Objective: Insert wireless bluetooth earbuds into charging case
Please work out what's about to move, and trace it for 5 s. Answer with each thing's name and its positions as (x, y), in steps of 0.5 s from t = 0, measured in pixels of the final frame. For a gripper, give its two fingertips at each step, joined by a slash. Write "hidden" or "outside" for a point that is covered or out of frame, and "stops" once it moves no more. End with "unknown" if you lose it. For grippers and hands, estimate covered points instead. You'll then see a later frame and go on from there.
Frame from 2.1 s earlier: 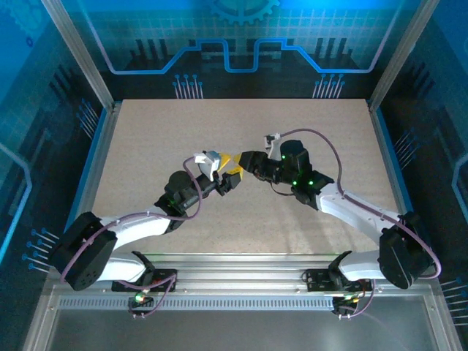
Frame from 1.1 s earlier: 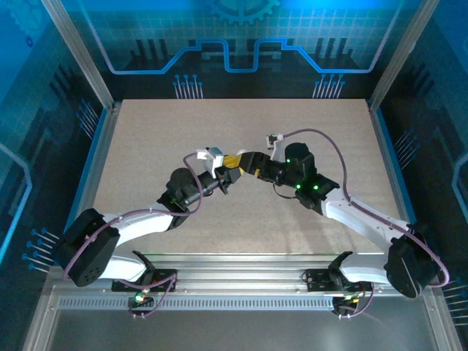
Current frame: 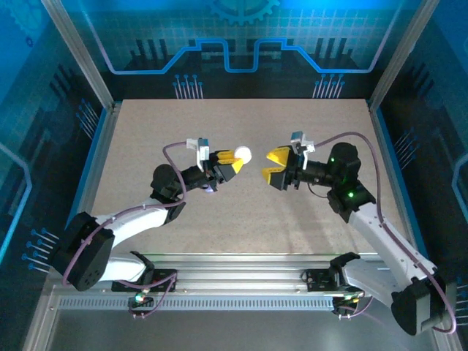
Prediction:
white earbud charging case: (243, 154) (242, 154) (242, 155) (245, 163) (249, 171) (250, 179) (246, 186) (244, 188) (246, 185) (248, 180) (249, 178)
robot's left gripper: (241, 155)/(242, 158) (240, 154)/(241, 158) (240, 155)/(241, 159) (240, 157)/(240, 161) (238, 157)/(243, 172) (234, 166)/(239, 188) (239, 182)/(241, 198) (240, 184)/(242, 196) (242, 187)/(243, 192) (247, 178)/(248, 183) (247, 176)/(248, 182)
robot's right gripper: (264, 168)/(269, 156) (258, 160)/(260, 146) (248, 162)/(247, 152) (245, 161)/(244, 158) (249, 172)/(249, 168) (254, 184)/(254, 179) (251, 188)/(251, 184) (249, 191)/(249, 186) (248, 196)/(248, 182) (258, 187)/(258, 173) (256, 185)/(256, 175)

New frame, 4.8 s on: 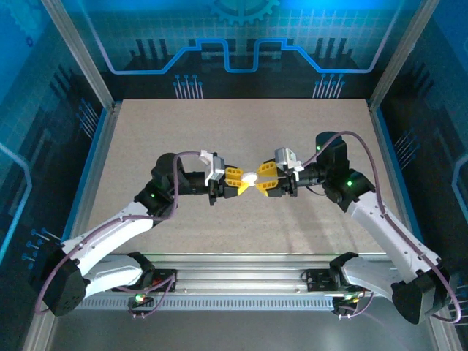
white earbud charging case: (249, 178) (249, 177) (249, 179) (253, 187) (250, 192) (245, 196) (244, 195) (244, 195) (244, 193) stops
robot's left gripper: (247, 177)/(248, 182) (247, 176)/(248, 181) (248, 177)/(248, 182) (240, 182)/(242, 200) (241, 190)/(242, 207) (242, 193)/(243, 205) (243, 194)/(243, 204) (243, 196)/(243, 203) stops
robot's right gripper: (257, 185)/(257, 175) (255, 185)/(254, 175) (255, 181)/(255, 176) (260, 186)/(260, 182) (254, 197)/(254, 194) (251, 197)/(251, 194) (250, 198)/(250, 194) (250, 198)/(250, 193) (246, 196)/(245, 185) (246, 196)/(245, 184) (251, 183)/(252, 173)

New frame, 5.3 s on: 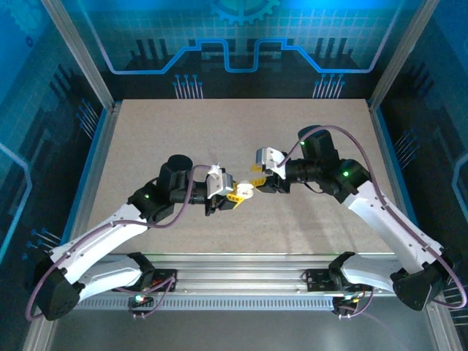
white earbud charging case: (244, 190) (224, 172) (194, 159) (174, 157) (171, 159) (167, 161) (168, 161) (171, 161) stops
white wireless earbud: (219, 165) (219, 165) (219, 165) (219, 165) hidden hidden hidden (238, 178) stops
robot's left gripper: (243, 193)/(243, 198) (228, 176)/(231, 180) (189, 158)/(193, 160) (174, 163)/(179, 164) (170, 165)/(174, 166) (169, 165)/(173, 166) (169, 165)/(173, 166) (172, 166)/(177, 167) stops
robot's right gripper: (252, 181)/(254, 170) (254, 166)/(259, 156) (239, 166)/(247, 162) (222, 167)/(231, 166) (214, 163)/(222, 162) (217, 163)/(223, 162) (222, 164)/(226, 163) (251, 185)/(255, 184) (252, 180)/(261, 179) (233, 163)/(240, 163) (230, 167)/(236, 167)

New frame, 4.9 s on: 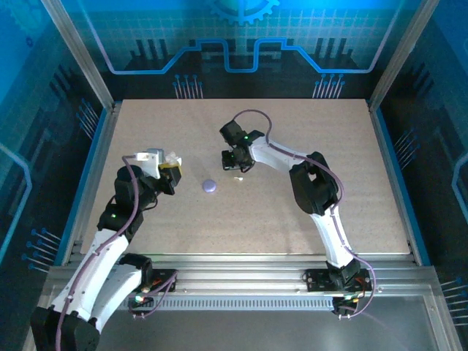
white wireless earbud: (238, 178) (238, 178) (239, 182) (239, 186) (239, 189) stops
robot's right gripper: (229, 166)/(236, 166) (230, 172)/(235, 172) (232, 178)/(237, 178) (230, 186)/(236, 185) (231, 191)/(236, 190) (232, 185)/(240, 184) (239, 181)/(248, 180) (237, 183)/(245, 182) (238, 185)/(245, 185) stops

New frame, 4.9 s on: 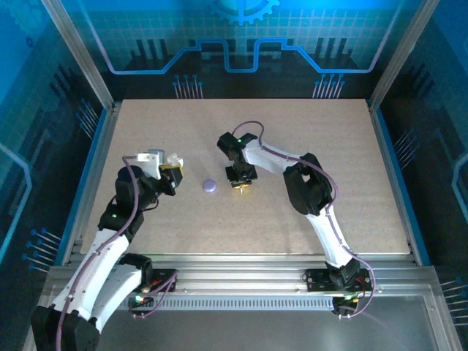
white earbud charging case: (174, 161) (183, 169) (203, 174) (222, 179) (224, 177) (225, 175) stops
white wireless earbud: (241, 189) (245, 189) (242, 180) (239, 171) hidden hidden hidden hidden hidden hidden (227, 169)
robot's left gripper: (175, 166)/(180, 167) (184, 173)/(188, 174) (209, 183)/(212, 185) (224, 182)/(227, 185) (229, 177)/(232, 180) stops
robot's right gripper: (240, 186)/(244, 185) (244, 185)/(248, 185) (243, 169)/(247, 169) (238, 165)/(242, 165) (231, 164)/(234, 164) (230, 165)/(233, 164) (229, 165)/(233, 165) (229, 166)/(233, 166) (228, 168)/(232, 167) (227, 169)/(232, 167) (230, 166)/(236, 163)

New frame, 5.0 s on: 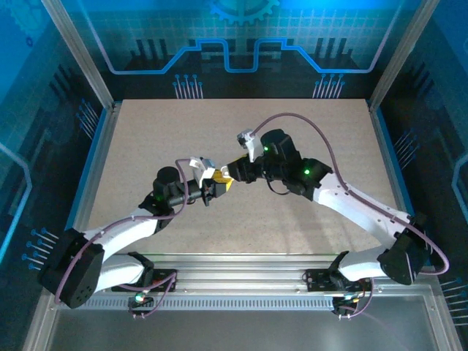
white earbud charging case: (227, 173) (230, 169) (236, 168) (245, 166) (250, 165) (252, 165) (254, 165) (257, 164) (261, 163) (264, 162) (267, 162)
white wireless earbud: (227, 169) (230, 167) (237, 167) (245, 165) (251, 165) (253, 164) (255, 164) (259, 163) (262, 162) (265, 161) (268, 161)
robot's left gripper: (229, 176)/(232, 179) (230, 172)/(232, 176) (237, 172)/(239, 176) (245, 170)/(247, 174) (250, 171)/(252, 174) (251, 168)/(253, 172) (254, 169)/(256, 173) (258, 167)/(260, 171) (260, 168)/(262, 172) (263, 166)/(265, 170) (266, 166)/(268, 170)
robot's right gripper: (230, 166)/(236, 163) (247, 164)/(254, 162) (275, 161)/(282, 161) (289, 165)/(296, 165) (293, 166)/(300, 166) (295, 166)/(303, 165) (299, 170)/(307, 168) stops

